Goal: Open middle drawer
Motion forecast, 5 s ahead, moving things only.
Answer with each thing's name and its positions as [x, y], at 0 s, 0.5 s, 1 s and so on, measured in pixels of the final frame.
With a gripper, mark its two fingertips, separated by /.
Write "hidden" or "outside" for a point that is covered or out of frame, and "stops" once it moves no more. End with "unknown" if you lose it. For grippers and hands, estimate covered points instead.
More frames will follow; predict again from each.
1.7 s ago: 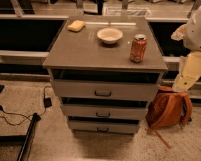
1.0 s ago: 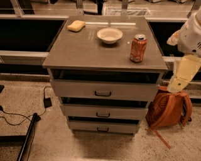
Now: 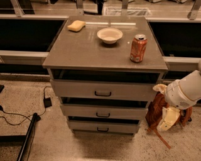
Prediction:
robot gripper: [154, 88]/[160, 130] [146, 94]/[153, 135] [137, 98]/[141, 137] [130, 99]/[131, 136] [129, 100]/[127, 135] [129, 100]/[125, 133] [129, 101]/[125, 133] [129, 102]/[126, 133] [130, 102]/[129, 133] [132, 102]/[133, 132] [132, 103]/[133, 130]

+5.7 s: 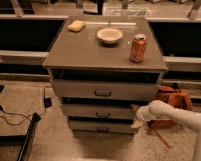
gray drawer with black handle: [104, 109] [103, 112] [103, 114] [103, 114] stops
robot gripper: [131, 105]/[131, 126] [130, 109]/[130, 125] [131, 114]/[131, 128] [131, 115]/[132, 130] [130, 116]/[131, 132] [128, 116]/[130, 132] [126, 113]/[128, 129] [127, 112]/[128, 119] [129, 110]/[130, 114] [131, 112]/[132, 116] [132, 115]/[133, 118]

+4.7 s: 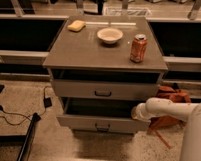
gray drawer with black handle: [103, 115] [103, 116] [103, 118] [103, 119] [103, 121] [102, 123] [102, 123] [102, 126] [102, 128] stops
robot gripper: [132, 113]/[133, 117] [131, 116]/[132, 119] [131, 118]/[132, 122] [130, 121]/[131, 124] [129, 124]/[130, 127] [127, 128]/[128, 131] [126, 128]/[127, 131] [124, 134]/[126, 137] [124, 138]/[125, 142] [121, 139]/[123, 142] [120, 132]/[121, 135]

